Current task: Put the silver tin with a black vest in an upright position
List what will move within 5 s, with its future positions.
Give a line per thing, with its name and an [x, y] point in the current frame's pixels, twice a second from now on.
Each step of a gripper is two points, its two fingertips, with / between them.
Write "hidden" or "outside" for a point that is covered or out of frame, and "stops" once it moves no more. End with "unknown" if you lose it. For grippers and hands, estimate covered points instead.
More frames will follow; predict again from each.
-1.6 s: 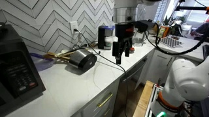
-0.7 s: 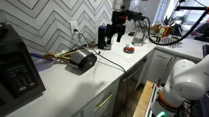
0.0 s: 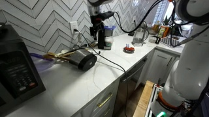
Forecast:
silver tin with black base: [83, 60] [83, 60] [83, 60] [83, 60] [83, 60] [83, 60] [83, 60] [84, 61] [85, 63] [82, 65] [80, 64]
gripper: [102, 36]/[96, 40] [97, 37]/[92, 41] [94, 39]/[92, 43] [84, 48]/[83, 50] [82, 49]/[81, 51] [78, 49]/[77, 51] [77, 50]/[76, 53] [85, 54]/[85, 55] [94, 56]/[93, 54] [88, 55]/[88, 55] [80, 51]/[80, 51]

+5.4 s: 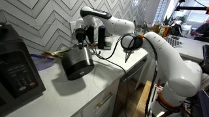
silver tin with black base: [78, 63] [82, 62] [70, 58] [68, 55] [67, 51] [62, 53] [65, 56] [69, 61] [70, 65] [69, 68] [70, 70]
gripper: [81, 50]/[81, 49] [87, 48]/[87, 47] [73, 45]/[73, 45] [67, 41]/[67, 41] [71, 40]/[71, 40] [67, 43]/[67, 43] [62, 49]/[61, 49] [70, 58]/[69, 59] [70, 63]/[69, 64] [69, 67]/[68, 67] [68, 68]/[67, 70]

